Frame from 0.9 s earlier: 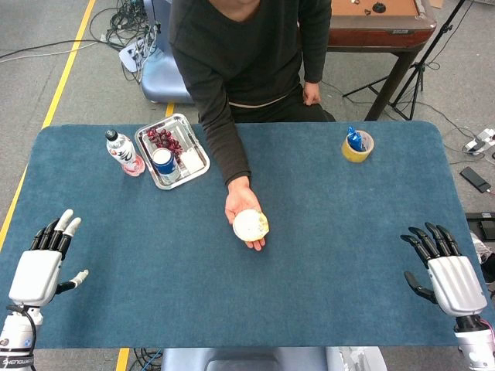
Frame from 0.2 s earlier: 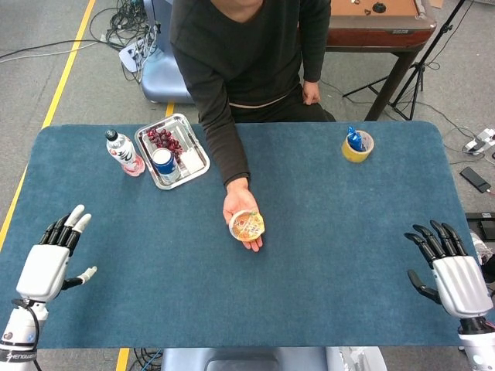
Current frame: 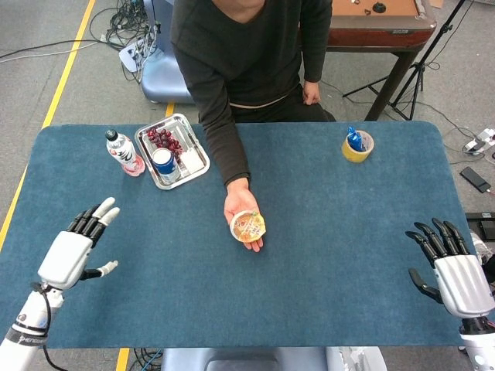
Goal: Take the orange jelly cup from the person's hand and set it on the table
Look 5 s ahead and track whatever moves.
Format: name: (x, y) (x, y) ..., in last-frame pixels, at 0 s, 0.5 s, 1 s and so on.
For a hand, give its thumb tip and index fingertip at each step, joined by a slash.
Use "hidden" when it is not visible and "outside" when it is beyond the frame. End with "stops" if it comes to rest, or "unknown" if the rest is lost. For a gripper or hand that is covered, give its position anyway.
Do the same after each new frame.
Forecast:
orange jelly cup: (247, 226) (248, 227) (250, 227) (252, 228) (253, 228) (251, 225) (207, 220) (187, 230) (184, 229) (179, 231) (176, 233)
left robot hand: (117, 263)/(119, 209) (183, 255)/(213, 210) (225, 254)/(262, 218) (241, 250)/(280, 218) (248, 248)/(283, 217) (246, 244)/(270, 215) (205, 238)/(224, 209) (185, 248)/(203, 218) (179, 245)/(200, 205) (134, 252)/(139, 204) (101, 259)/(94, 207)
right robot hand: (411, 270)/(406, 233) (413, 269)/(408, 232) (411, 268)/(407, 231) (417, 269)/(413, 232) (420, 271)/(416, 234) (420, 271)/(416, 234) (415, 269)/(410, 232) (413, 270)/(409, 233) (418, 272)/(414, 235) (412, 272)/(408, 235) (407, 271)/(402, 234)
person's left-side hand: (230, 225)/(249, 249) (230, 225)/(249, 249) (231, 226)/(249, 249) (232, 226)/(251, 249) (233, 226)/(253, 249) (232, 226)/(251, 247) (236, 231)/(252, 246) stops

